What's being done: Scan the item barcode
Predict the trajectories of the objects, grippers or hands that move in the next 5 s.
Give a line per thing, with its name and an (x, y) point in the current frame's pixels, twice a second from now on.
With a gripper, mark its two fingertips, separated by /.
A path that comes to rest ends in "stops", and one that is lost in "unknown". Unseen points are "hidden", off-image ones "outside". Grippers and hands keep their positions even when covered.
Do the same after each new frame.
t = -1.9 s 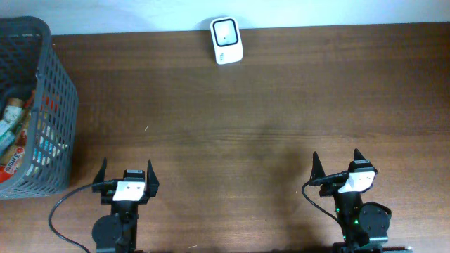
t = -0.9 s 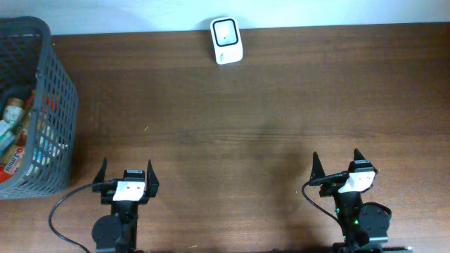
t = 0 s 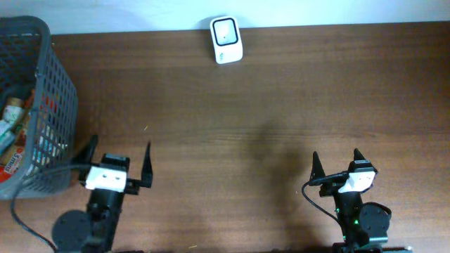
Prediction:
teal wipes packet: (2, 134) hidden (2, 134) (2, 134) (97, 95) (213, 109) (259, 131) stops
left gripper: (96, 136)/(149, 142) (28, 31)/(71, 35) outside (1, 112)/(10, 118) (105, 76)/(107, 97) (222, 103)/(228, 120) (259, 112)/(274, 105) outside (0, 105)/(7, 109) (10, 119)/(21, 118) (130, 85)/(131, 100)

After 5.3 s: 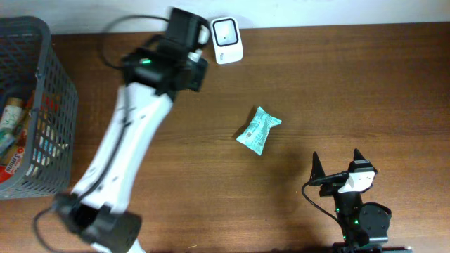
small teal tissue pack: (5, 143) (5, 143) (5, 143) hidden hidden hidden hidden (162, 100) hidden (233, 117) (233, 117)
left gripper: (202, 65)/(197, 89) (231, 109)/(241, 115) (239, 95)/(253, 95) outside (4, 116)/(17, 114) (3, 136)/(14, 135) (106, 102)/(108, 114) (204, 92)/(204, 111) (192, 78)/(195, 100) (88, 52)/(91, 75) (11, 119)/(27, 117)

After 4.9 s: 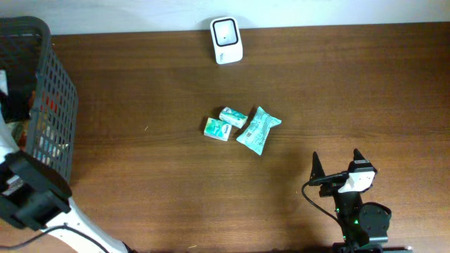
orange spaghetti pack: (17, 139) (17, 139) (73, 85) (115, 95) (154, 122) (184, 144) (184, 144) (184, 144) (184, 144) (186, 144) (195, 144)
white tube with gold cap: (7, 127) hidden hidden hidden hidden hidden (7, 134) hidden hidden (124, 84) (175, 139)
left gripper: (10, 118)/(27, 115) (14, 124)/(30, 124) (63, 90)/(86, 90) (55, 70)/(79, 70) (32, 55)/(57, 55) (13, 54)/(36, 55) (6, 116)/(21, 118) (11, 112)/(26, 113) (33, 104)/(48, 104) (115, 95)/(134, 95) (145, 119)/(160, 121)

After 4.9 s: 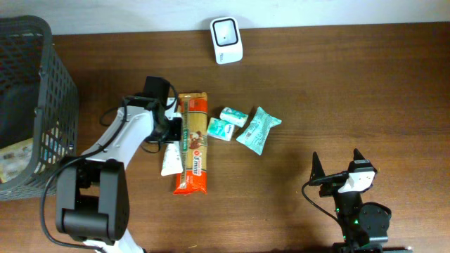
teal wipes packet: (259, 131) (263, 130) (264, 130) (264, 130) (264, 130) (264, 130) (264, 130) (285, 135) (299, 138) stops
small teal tissue pack: (221, 129) (234, 129) (240, 129) (240, 129) (240, 129) (240, 129) (240, 129) (261, 132) (276, 134) stops
small teal tissue pack: (234, 117) (238, 114) (240, 112) (240, 112) (240, 112) (240, 112) (240, 112) (262, 115) (276, 117) stops
orange spaghetti pack: (192, 143) (208, 144) (214, 145) (214, 145) (214, 145) (214, 145) (214, 145) (234, 148) (247, 150) stops
white tube with gold cap: (172, 139) (184, 141) (188, 141) (188, 141) (188, 141) (188, 141) (188, 141) (210, 143) (224, 144) stops
pale yellow snack bag: (27, 155) (27, 155) (27, 155) (27, 155) (21, 141) (113, 78) (155, 107) (186, 128) (200, 127) stops
left gripper: (167, 131)/(181, 131) (60, 72)/(79, 80) (11, 100)/(30, 102) (12, 145)/(26, 143) (15, 137)/(28, 136) (116, 90)/(119, 111) (152, 115)/(161, 121) (179, 136)/(193, 131) (183, 123)/(197, 125) (150, 80)/(152, 104) (131, 71)/(133, 99)

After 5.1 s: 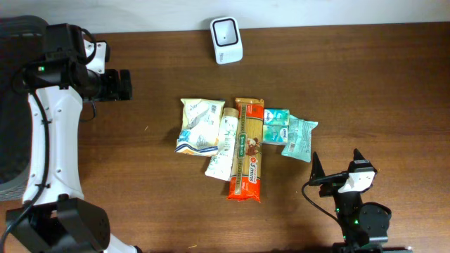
teal wipes packet: (299, 138) (299, 138) (301, 144) (303, 150) (303, 157) (296, 166) (302, 162) (316, 159) (313, 158) (303, 150) (290, 138)
right gripper: (315, 152)/(356, 149) (305, 151)/(345, 138) (307, 148)/(339, 141) (309, 146)/(334, 144) (303, 145)/(324, 147) (273, 158)/(302, 153) (270, 163)/(291, 161) (296, 121)/(295, 140) (323, 141)/(320, 153) (311, 145)/(309, 153) (299, 132)/(297, 140)

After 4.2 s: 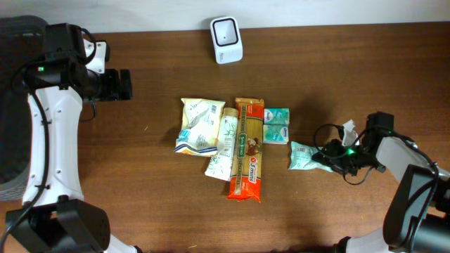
teal wipes packet: (311, 157) (298, 145) (285, 134) (271, 122) (253, 77) (234, 32) (277, 55) (345, 111) (353, 124) (356, 129) (356, 129)
right gripper: (318, 153)/(316, 160) (306, 140)/(304, 148) (294, 127)/(292, 135) (283, 115)/(281, 123) (257, 73)/(260, 78) (232, 32)/(239, 32) (279, 51)/(283, 54) (357, 101)/(358, 110) (369, 112)/(383, 125) (310, 95)/(312, 112) (270, 108)/(270, 125)

